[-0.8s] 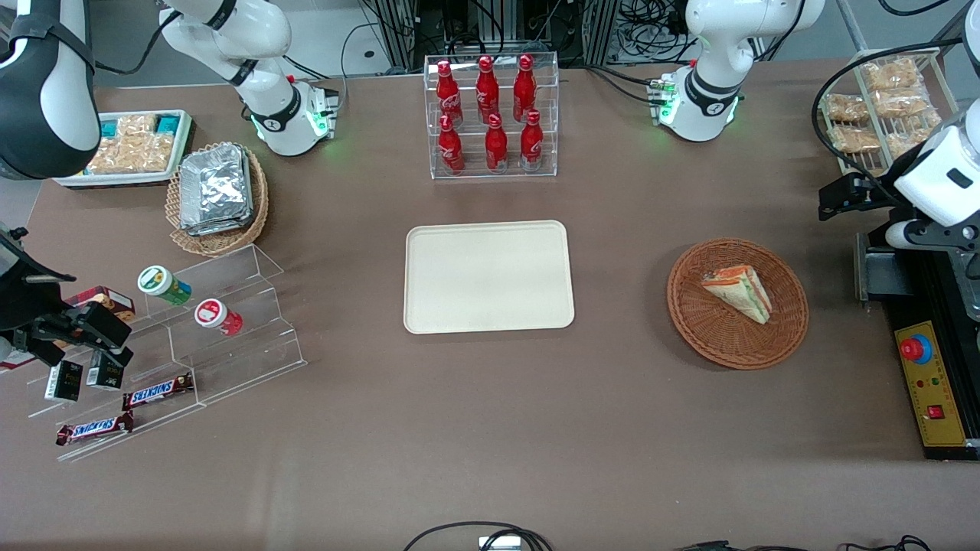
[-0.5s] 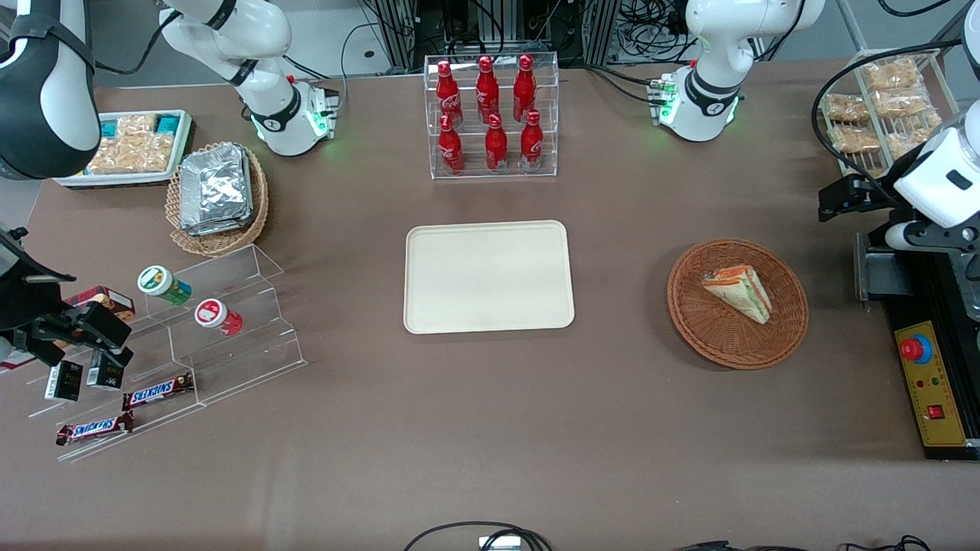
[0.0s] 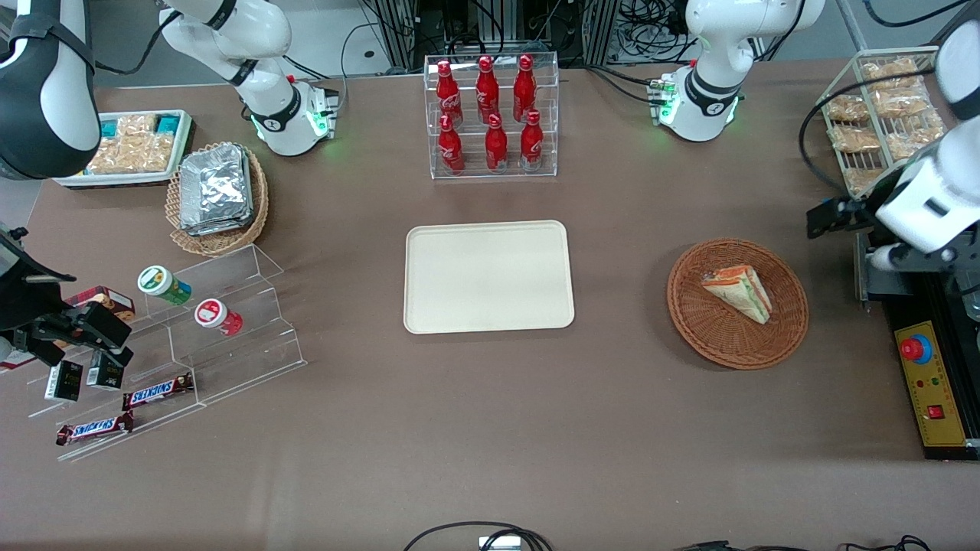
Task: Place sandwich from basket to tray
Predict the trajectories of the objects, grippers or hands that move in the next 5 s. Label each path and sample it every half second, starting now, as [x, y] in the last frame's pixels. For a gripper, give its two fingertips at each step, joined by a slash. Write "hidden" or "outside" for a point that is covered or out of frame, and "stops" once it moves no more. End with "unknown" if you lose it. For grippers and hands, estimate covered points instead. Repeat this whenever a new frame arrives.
wrapped triangular sandwich: [740, 292] [740, 292] [740, 292] [740, 292] [743, 292] [741, 292] [708, 289] [660, 284] [583, 274] [541, 267] [530, 266]
gripper: [812, 233]/[873, 233] [773, 273]/[822, 263] [749, 284]/[786, 263] [731, 296]/[762, 273] [725, 296]/[747, 278] [739, 290]/[751, 281] [730, 276]/[739, 271] [646, 260]/[657, 259] [571, 251]/[581, 253] [532, 246]/[540, 248] [525, 253]/[533, 255]

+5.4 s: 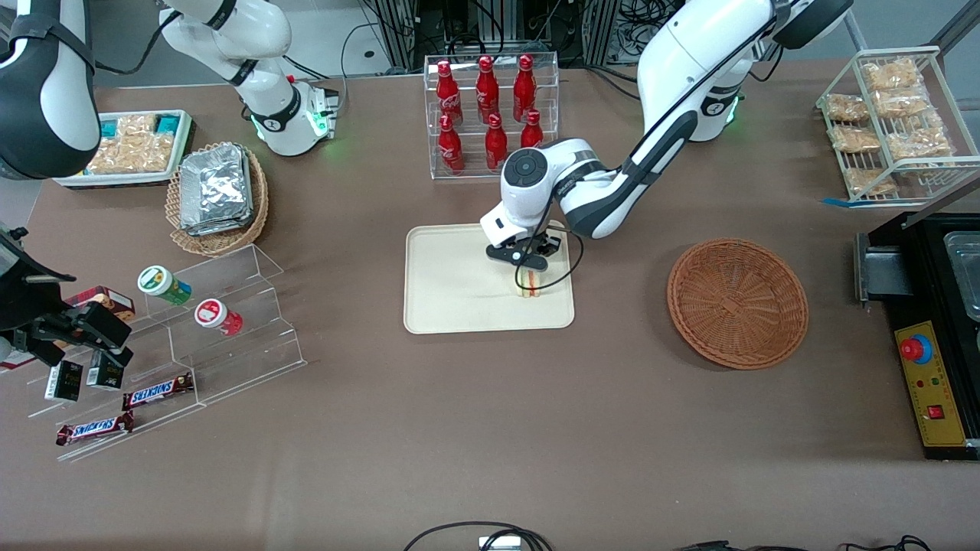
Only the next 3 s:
gripper: [521, 253]/[536, 256] [518, 259]/[544, 263] [517, 278]/[545, 278] [566, 313]/[600, 306] [652, 338]/[701, 317] [750, 318]/[805, 302] [865, 257]/[929, 253]

